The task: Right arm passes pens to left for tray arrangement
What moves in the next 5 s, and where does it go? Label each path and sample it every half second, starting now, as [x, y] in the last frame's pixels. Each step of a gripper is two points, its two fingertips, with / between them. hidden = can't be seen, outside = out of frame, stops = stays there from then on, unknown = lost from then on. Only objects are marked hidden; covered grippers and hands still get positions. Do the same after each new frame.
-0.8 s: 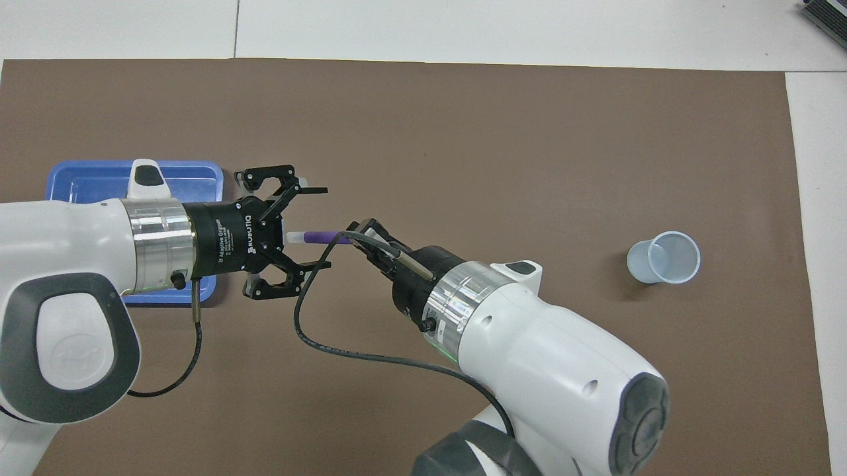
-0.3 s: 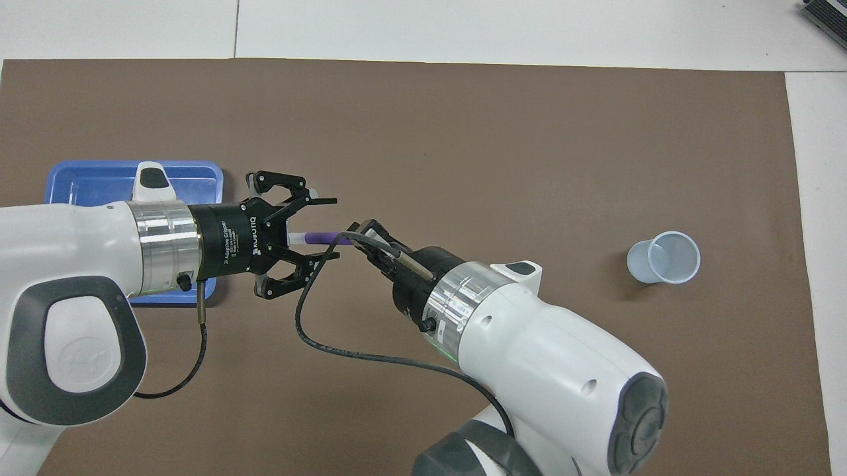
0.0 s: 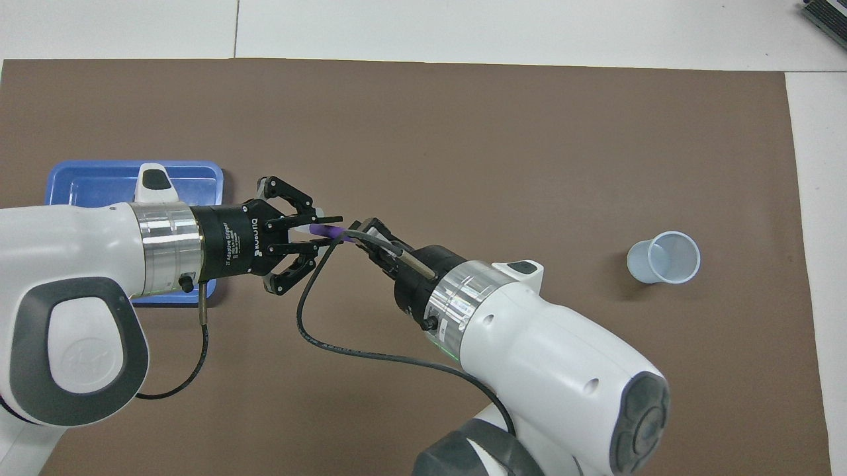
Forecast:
purple pen: [337, 234] [337, 236] [328, 241] [276, 264] [203, 288] [135, 278] [92, 268] [97, 256] [107, 249] stops
robot's left gripper: [335, 215]/[337, 237] [338, 222]/[338, 235] [337, 228]/[336, 241] [286, 254]/[282, 265] [203, 285]/[194, 291] [114, 290]/[103, 291] [95, 270]/[85, 270] [100, 258]/[90, 257] [113, 250]/[103, 250] [116, 247]/[92, 246] [119, 236]/[69, 235]
robot's right gripper: [361, 238]/[353, 230] [363, 236]/[355, 228] [373, 243]/[350, 220] [443, 249]/[391, 226] [533, 259]/[477, 264] [650, 257]/[595, 276] [704, 242]/[644, 272] [704, 243]/[645, 274] [745, 224]/[683, 249] [778, 207]/[710, 231] [780, 209]/[713, 231]

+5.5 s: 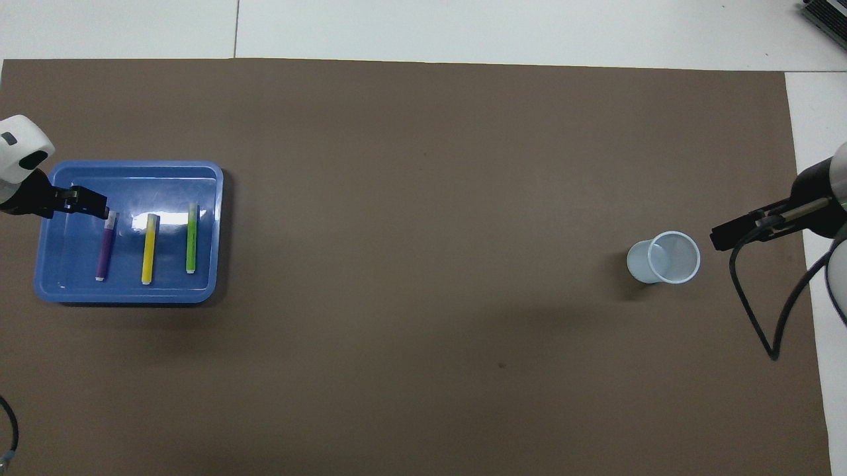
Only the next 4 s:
robot's left gripper: [101, 212]/[48, 212] [91, 183]/[29, 185] [106, 178]/[39, 183] [107, 187]/[32, 187] [119, 213]/[46, 215] [105, 226]/[35, 234] [105, 235]/[33, 243] [95, 234]/[19, 240] [91, 232]/[14, 238]
robot's right gripper: [787, 220]/[720, 241] [801, 215]/[733, 234] [782, 208]/[717, 224] [774, 213]/[708, 221] [773, 218]/[708, 227] stops

